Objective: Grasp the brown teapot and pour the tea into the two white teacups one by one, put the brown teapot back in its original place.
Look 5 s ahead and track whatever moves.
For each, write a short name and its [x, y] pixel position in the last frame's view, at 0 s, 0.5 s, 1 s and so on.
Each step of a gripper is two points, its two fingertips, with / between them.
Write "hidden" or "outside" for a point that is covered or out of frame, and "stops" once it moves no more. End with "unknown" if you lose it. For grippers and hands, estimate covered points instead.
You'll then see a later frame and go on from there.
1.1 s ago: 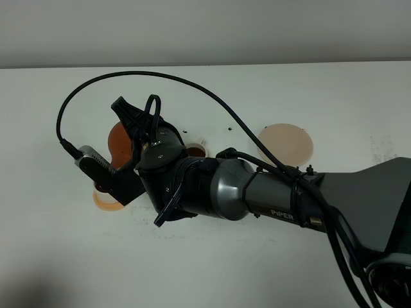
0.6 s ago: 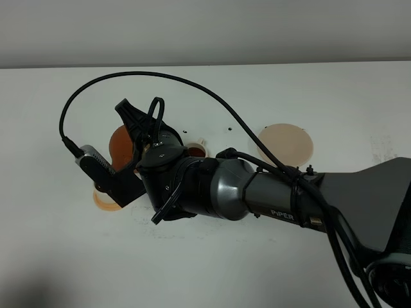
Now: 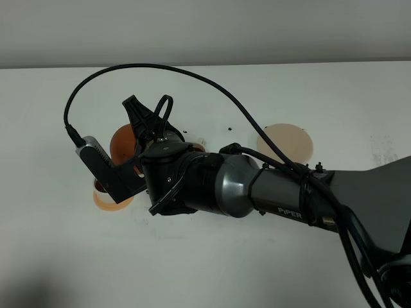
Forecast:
brown teapot: [133, 147] [132, 141] [104, 182] [110, 203] [117, 223] [120, 220] [192, 150] [260, 118] [280, 129] [285, 137] [286, 138]
black robot gripper: [159, 148]/[157, 142] [162, 148]/[162, 142] [137, 196]/[139, 189] [141, 215]/[143, 209] [144, 234]/[147, 229] [146, 231]/[150, 225] [215, 167]/[219, 161] [279, 139]/[284, 134] [295, 151]/[301, 147] [297, 157]/[303, 154] [298, 145]/[316, 138]

